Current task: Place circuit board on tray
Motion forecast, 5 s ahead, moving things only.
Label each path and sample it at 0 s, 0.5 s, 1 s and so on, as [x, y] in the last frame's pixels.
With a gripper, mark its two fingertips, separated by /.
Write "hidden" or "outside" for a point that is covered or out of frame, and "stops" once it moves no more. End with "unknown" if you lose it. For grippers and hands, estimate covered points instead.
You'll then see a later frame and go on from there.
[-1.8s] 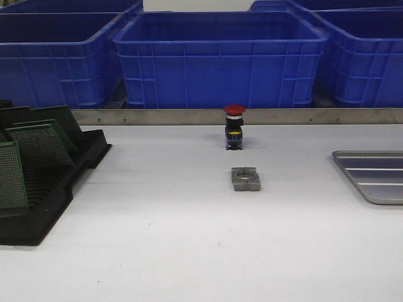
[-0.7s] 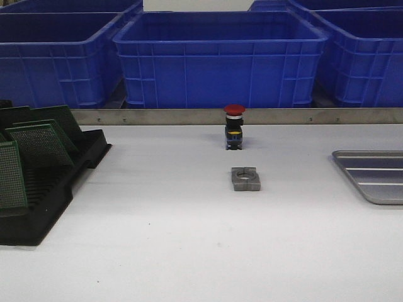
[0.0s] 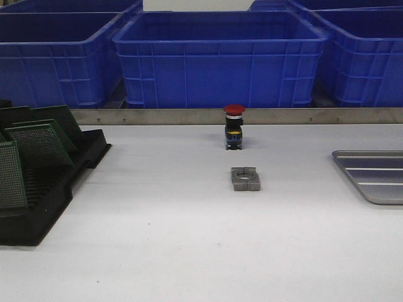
green perforated circuit board: hidden hidden hidden hidden hidden [58, 72] [102, 113] [145, 154] stops
robot's left gripper: outside outside outside outside outside outside [119, 103]/[119, 103] [129, 118]/[129, 118] stops
robot's right gripper: outside outside outside outside outside outside outside outside outside [318, 147]/[353, 134] [205, 134]/[239, 111]

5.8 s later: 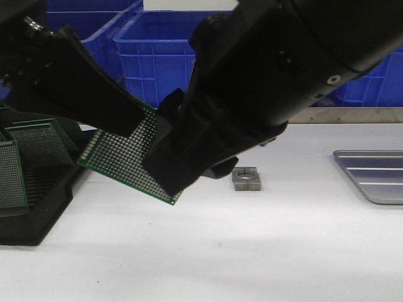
green perforated circuit board: [144, 150] [189, 143] [234, 135] [347, 143] [398, 156] [397, 171] [396, 177] stops
green perforated circuit board: [6, 176] [6, 176] [6, 176] [6, 176] [6, 176] [6, 176] [6, 176] [6, 176] [6, 176] [6, 176] [16, 133]
robot's left gripper: [129, 117]/[129, 117] [128, 105]/[133, 116] [86, 21]/[100, 37] [73, 13]/[88, 28] [73, 13]/[88, 28] outside/[46, 18] outside [19, 125]/[12, 154] [6, 141]/[1, 168] outside [5, 114]/[5, 115]
robot's right gripper: [161, 151]/[189, 127] [174, 145]/[174, 145] [218, 148]/[219, 148] [386, 126]/[386, 126] outside outside outside stops

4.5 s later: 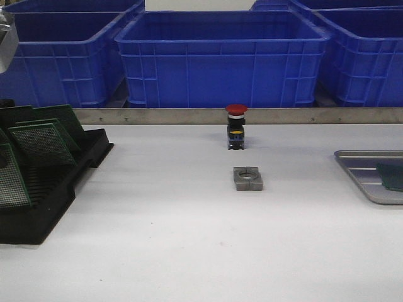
green perforated circuit board: [6, 176] [16, 133] [77, 80] [128, 59] [162, 55] [193, 59] [307, 101] [387, 161] [383, 174] stops
robot's left gripper: outside [5, 114]/[5, 115] [63, 44]/[63, 45] [117, 27]/[117, 28] [148, 20]/[148, 20] [157, 12]/[150, 18] outside/[159, 12] outside/[161, 9] outside/[159, 8] outside outside
robot's right gripper: outside outside [349, 54]/[391, 53] [206, 69]/[242, 50] [186, 71]/[211, 57] [195, 62]/[195, 62] [330, 105]/[330, 104] [399, 169]/[400, 169] [378, 141]/outside outside outside

